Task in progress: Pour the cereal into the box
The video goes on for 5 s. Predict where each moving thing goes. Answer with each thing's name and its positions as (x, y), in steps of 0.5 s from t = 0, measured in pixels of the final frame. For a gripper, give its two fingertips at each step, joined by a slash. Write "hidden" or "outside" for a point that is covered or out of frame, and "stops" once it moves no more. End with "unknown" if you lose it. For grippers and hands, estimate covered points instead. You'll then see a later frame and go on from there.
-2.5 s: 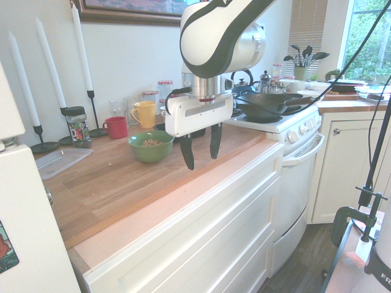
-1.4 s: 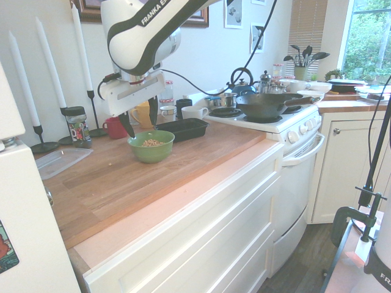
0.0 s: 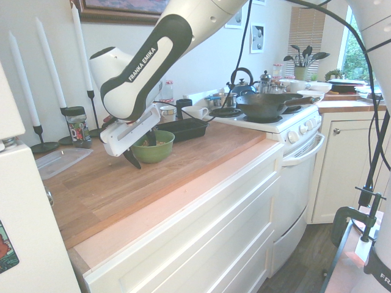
green bowl: (151, 146) (152, 146) (156, 144) (158, 133) (159, 120) (161, 103) (169, 101) (169, 107) (170, 110) (172, 107) (174, 105)
cereal: (153, 143) (154, 143) (156, 141) hidden hidden hidden hidden hidden hidden hidden (183, 128)
robot gripper: (140, 168)/(155, 151) (145, 166)/(153, 153) (148, 162)/(152, 155) (146, 147)/(150, 142) (143, 129)/(148, 125) (144, 109)/(150, 107) (153, 103)/(159, 103) (153, 105)/(159, 106) (155, 104)/(160, 107) (160, 98)/(164, 102) (163, 93)/(166, 97)

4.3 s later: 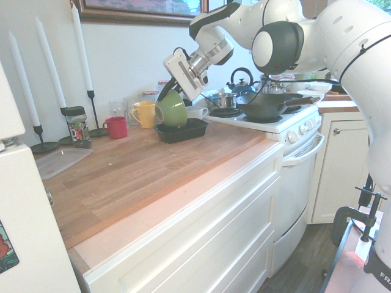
green bowl: (171, 109) (174, 106) (175, 103) (173, 101) (169, 98) (159, 93) (143, 98) (128, 113) (121, 127) (117, 137) (113, 144)
robot gripper: (158, 101)/(162, 104) (162, 95)/(166, 98) (164, 91)/(167, 95) (162, 90)/(166, 94) (155, 91)/(160, 94) (143, 94)/(148, 95) (128, 105)/(134, 103) (116, 123)/(121, 119) (110, 139)/(115, 134) (108, 151)/(112, 145) (106, 160)/(110, 152)

